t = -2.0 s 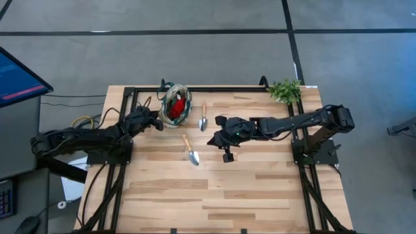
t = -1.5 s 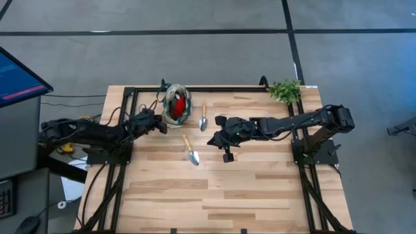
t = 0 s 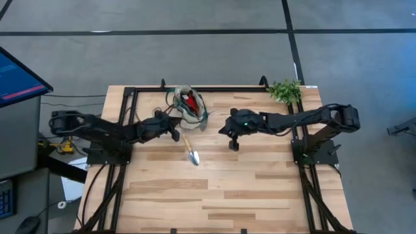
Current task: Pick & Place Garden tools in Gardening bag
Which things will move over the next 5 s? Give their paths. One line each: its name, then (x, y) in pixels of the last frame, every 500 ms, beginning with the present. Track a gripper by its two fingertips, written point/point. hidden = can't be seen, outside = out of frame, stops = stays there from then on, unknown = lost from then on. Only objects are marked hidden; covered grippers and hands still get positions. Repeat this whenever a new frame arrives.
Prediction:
robot's left gripper: (182, 119)/(182, 119) (180, 121)/(180, 121) (181, 129)/(181, 129) stops
robot's right gripper: (218, 132)/(218, 132) (223, 123)/(223, 123) (219, 108)/(219, 108) (215, 99)/(215, 99) (208, 109)/(208, 109) (206, 108)/(206, 108) (219, 114)/(219, 114) (216, 100)/(216, 100) (229, 118)/(229, 118) (214, 119)/(214, 119) (203, 116)/(203, 115)

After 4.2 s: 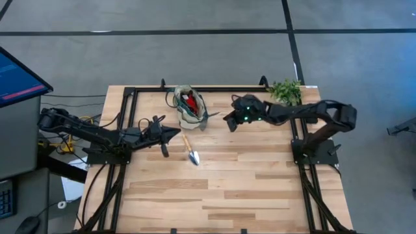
green and beige gardening bag: (190, 107) (187, 106) (184, 105) (181, 104) (181, 104) (183, 104) (183, 104) (183, 104) (181, 103) (179, 101) (177, 100)
robot's left gripper: (181, 130)/(181, 130) (180, 128)/(180, 128) (180, 128)/(180, 128) (180, 128)/(180, 128) (180, 128)/(180, 128) (180, 128)/(180, 128) (189, 129)/(189, 129) (200, 126)/(200, 126) (198, 120)/(198, 120) (188, 116)/(188, 116) (191, 123)/(191, 123)
robot's right gripper: (222, 119)/(222, 119) (210, 116)/(210, 116) (199, 114)/(199, 114) (195, 106)/(195, 106) (193, 107)/(193, 107) (198, 111)/(198, 111) (212, 106)/(212, 106) (224, 102)/(224, 102) (228, 102)/(228, 102) (229, 100)/(229, 100) (232, 100)/(232, 100)

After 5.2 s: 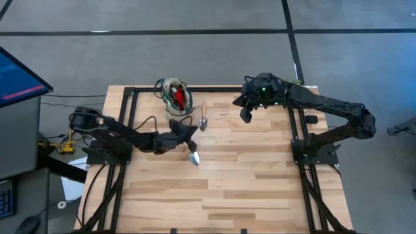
narrow wooden-handled trowel: (203, 118) (203, 118) (203, 118) (203, 118) (203, 118) (203, 118) (202, 118) (200, 119) (198, 119) (207, 116) (219, 101)
robot's left gripper: (197, 127)/(197, 127) (185, 130)/(185, 130) (179, 134)/(179, 134) (173, 134)/(173, 134) (172, 134)/(172, 134) (172, 134)/(172, 134) (172, 134)/(172, 134) (172, 134)/(172, 134) (172, 134)/(172, 134) (172, 134)/(172, 134) (169, 129)/(169, 129)
robot's right gripper: (233, 103)/(233, 103) (227, 115)/(227, 115) (214, 118)/(214, 118) (210, 122)/(210, 122) (207, 120)/(210, 120) (207, 121)/(210, 120) (206, 121)/(210, 121) (203, 124)/(206, 124) (204, 124)/(204, 124) (213, 124)/(213, 124) (226, 108)/(226, 108)

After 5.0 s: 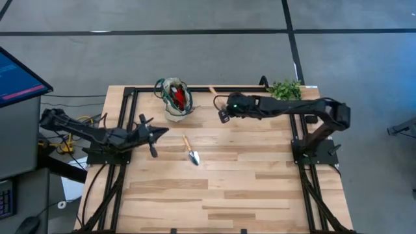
narrow wooden-handled trowel: (219, 101) (195, 92) (178, 89) (174, 89) (175, 93) stops
robot's left gripper: (169, 129)/(169, 129) (162, 119)/(162, 119) (162, 119)/(162, 119) (162, 119)/(162, 119) (162, 119)/(162, 119) (162, 119)/(162, 119) (171, 139)/(171, 139) (177, 149)/(177, 149) (179, 140)/(179, 140) (181, 147)/(181, 147) (184, 145)/(184, 145)
robot's right gripper: (226, 108)/(226, 108) (205, 100)/(205, 100) (187, 92)/(187, 92) (183, 98)/(183, 98) (183, 98)/(184, 97) (184, 93)/(186, 90) (188, 114)/(188, 113) (193, 125)/(193, 125) (209, 135)/(209, 135) (214, 141)/(214, 141) (220, 148)/(220, 148)

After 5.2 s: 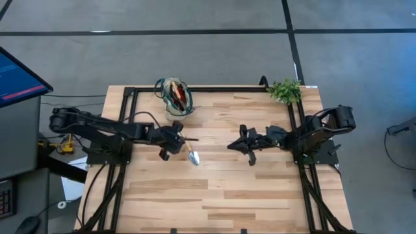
wide wooden-handled trowel: (191, 151) (191, 151) (191, 151) (191, 151) (191, 151) (191, 151) (192, 150) (196, 149) (200, 147) (197, 137) (186, 130)
robot's left gripper: (185, 142)/(185, 142) (188, 137)/(188, 137) (194, 138)/(194, 138) (190, 140)/(190, 140) (192, 135)/(192, 135) (192, 134)/(188, 139) (189, 138)/(185, 142) (187, 142)/(185, 145) (187, 148)/(186, 150) (192, 136)/(192, 138) (179, 132)/(179, 134)
robot's right gripper: (226, 147)/(226, 147) (233, 140)/(233, 140) (244, 134)/(244, 134) (243, 137)/(243, 137) (243, 137)/(243, 137) (243, 138)/(243, 138) (243, 140)/(243, 140) (243, 141)/(243, 141) (243, 140)/(243, 140) (243, 139)/(243, 139) (240, 135)/(240, 135)

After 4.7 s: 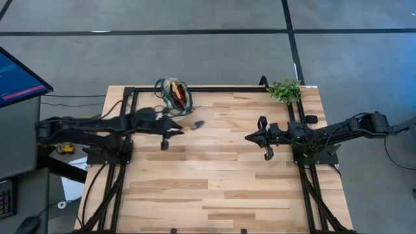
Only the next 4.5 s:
wide wooden-handled trowel: (191, 128) (182, 132) (172, 137) (172, 139) (173, 138) (174, 138) (173, 139) (176, 139) (175, 127) (171, 111)
robot's left gripper: (185, 130)/(185, 132) (179, 137)/(178, 139) (172, 144)/(171, 146) (171, 149)/(170, 150) (172, 147)/(171, 149) (172, 146)/(171, 147) (173, 142)/(171, 146) (172, 127)/(169, 135) (164, 124)/(162, 129) (165, 128)/(165, 128)
robot's right gripper: (244, 138)/(244, 138) (226, 134)/(226, 134) (196, 133)/(196, 133) (181, 139)/(178, 129) (180, 135)/(177, 128) (177, 132)/(177, 131) (177, 131)/(177, 131) (184, 133)/(184, 133) (178, 122)/(178, 122) (174, 106)/(174, 106)

